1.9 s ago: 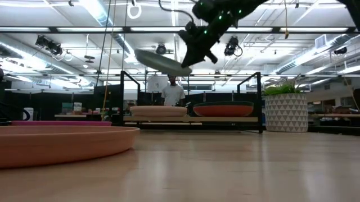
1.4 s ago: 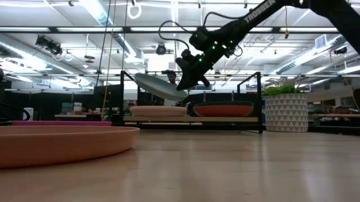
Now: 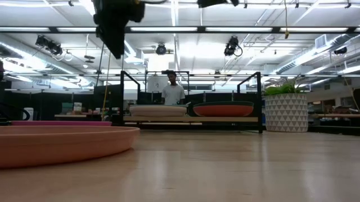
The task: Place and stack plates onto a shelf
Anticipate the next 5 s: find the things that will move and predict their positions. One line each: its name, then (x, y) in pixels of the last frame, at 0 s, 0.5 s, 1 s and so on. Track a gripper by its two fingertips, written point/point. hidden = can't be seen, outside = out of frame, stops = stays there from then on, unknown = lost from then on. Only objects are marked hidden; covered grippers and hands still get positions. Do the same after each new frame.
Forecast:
blue plate: hidden hidden hidden hidden hidden (29, 16) (116, 39) (224, 69) (219, 77) (214, 85) (218, 85)
robot's left gripper: (119, 58)/(122, 54) (47, 93)/(21, 83) outside outside outside outside (179, 58)/(179, 58) (199, 78)/(199, 78) (190, 87)/(190, 87) (190, 89)/(190, 89) (194, 93)/(194, 92)
robot's right gripper: (198, 4)/(201, 7) (213, 3)/(215, 7) outside/(209, 0) outside outside outside outside outside outside outside outside

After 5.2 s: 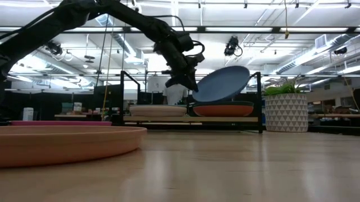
blue plate: (221, 84) (225, 102) stops
magenta plate: (61, 126) (61, 126) (61, 126) (61, 126) (61, 126) (61, 126) (61, 126) (62, 122) (74, 105) (147, 54) (194, 63)
robot's left gripper: (197, 91)/(197, 91) (197, 91)/(201, 89) (189, 53)/(190, 50) (141, 28)/(138, 21) (78, 80)/(75, 78) (76, 107)/(75, 109) (74, 122)/(72, 126) (66, 132)/(64, 133) (57, 100)/(57, 100) (145, 28)/(145, 28) (196, 51)/(196, 51)

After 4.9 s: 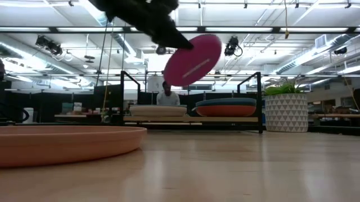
magenta plate: (192, 60) (208, 79) (221, 95) (225, 99) stops
peach plate: (63, 145) (63, 145) (63, 145) (63, 145) (63, 145) (63, 145) (63, 145) (63, 145) (63, 145) (62, 145) (115, 106)
robot's left gripper: (193, 47)/(193, 47) (213, 75)/(213, 75) (219, 90)/(219, 91) (213, 62)/(215, 62) (195, 28)/(193, 20) (196, 13)/outside (115, 41)/(113, 23) (74, 103)/(73, 98) (83, 124)/(84, 123) (67, 139)/(66, 139) (109, 106)/(109, 106)

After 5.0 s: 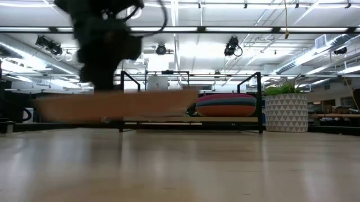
peach plate: (115, 106) (182, 59) (173, 73) (164, 87) (158, 101) (157, 105) stops
robot's left gripper: (109, 106)/(109, 106) (163, 63)/(163, 63) (155, 80)/(155, 80) (148, 90)/(148, 90) (149, 90)/(149, 90) (154, 80)/(157, 77) (179, 27)/(180, 21) (177, 13)/(178, 2) (142, 31)/(143, 21) (120, 49)/(122, 39) (108, 64)/(109, 54)
robot's right gripper: outside outside outside outside outside outside outside outside/(251, 4) outside/(267, 6) (274, 13)/(274, 21) (277, 44)/(277, 52)

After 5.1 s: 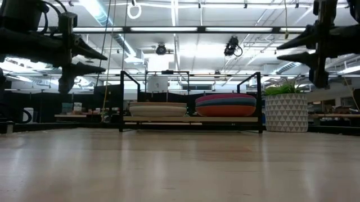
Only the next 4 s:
robot's left gripper: (106, 68)/(107, 59) (98, 90)/(100, 82) (100, 85)/(99, 82) stops
robot's right gripper: (277, 49)/(277, 57) (276, 62)/(276, 69) (281, 68)/(278, 69) stops

